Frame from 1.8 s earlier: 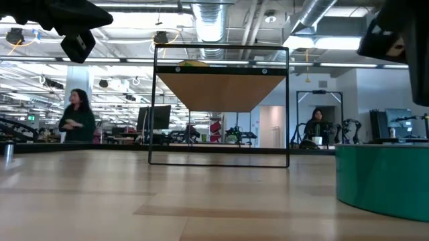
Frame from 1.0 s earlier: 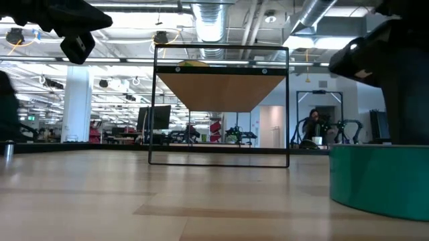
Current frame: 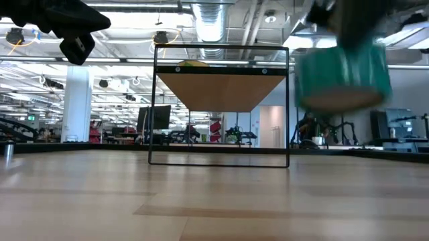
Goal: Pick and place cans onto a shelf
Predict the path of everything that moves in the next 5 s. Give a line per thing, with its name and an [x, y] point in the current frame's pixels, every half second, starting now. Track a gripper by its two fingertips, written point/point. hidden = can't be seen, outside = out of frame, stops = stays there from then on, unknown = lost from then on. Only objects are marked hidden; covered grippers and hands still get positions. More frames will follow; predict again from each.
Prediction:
short green can: [343, 78] hidden [252, 36] [247, 48] [241, 60] [236, 72] stops
robot's left gripper: [109, 23]/[109, 23] [108, 22]/[108, 22] [107, 17]/[107, 17] [109, 19]/[109, 19] [109, 20]/[109, 20] [116, 23]/[116, 23] [134, 22]/[134, 22] [139, 32]/[139, 32] [140, 33]/[140, 33] stops
robot's right gripper: [351, 57]/[350, 58] outside [250, 21]/[250, 22] [238, 63]/[238, 63] [230, 64]/[232, 66] [237, 39]/[237, 41] outside outside outside outside outside

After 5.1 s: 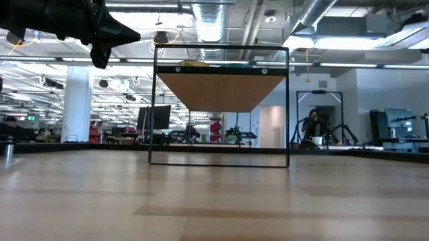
can with red and light green label: hidden hidden [383, 58] [305, 60] [259, 75] [239, 74] [235, 74] [235, 74] [235, 74] hidden hidden
robot's right gripper: outside outside [393, 23]/[392, 24] [299, 32]/[299, 32] [262, 63]/[262, 63] [250, 63]/[250, 64] [245, 65]/[245, 65] [245, 65]/[244, 65] stops

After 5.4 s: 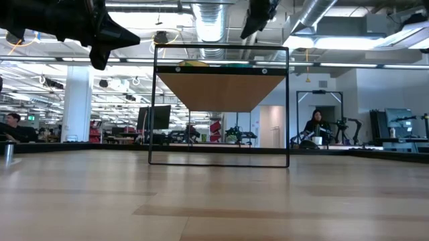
robot's left gripper: [140, 41]/[140, 41] [140, 42]/[140, 42] [140, 47]/[140, 47] [138, 52]/[138, 52] [140, 46]/[140, 46] [133, 43]/[133, 43] [123, 58]/[123, 58] [120, 55]/[120, 55] [122, 61]/[122, 61] [122, 82]/[122, 82] [122, 82]/[122, 82]
robot's right gripper: [242, 37]/[242, 37] [245, 23]/[245, 23] [278, 28]/[278, 29] [300, 33]/[301, 34] [333, 35]/[333, 36] [328, 51]/[328, 51] [328, 52]/[328, 53] [326, 70]/[326, 71] [331, 66]/[331, 67] [329, 71]/[328, 72] [329, 71]/[328, 72]

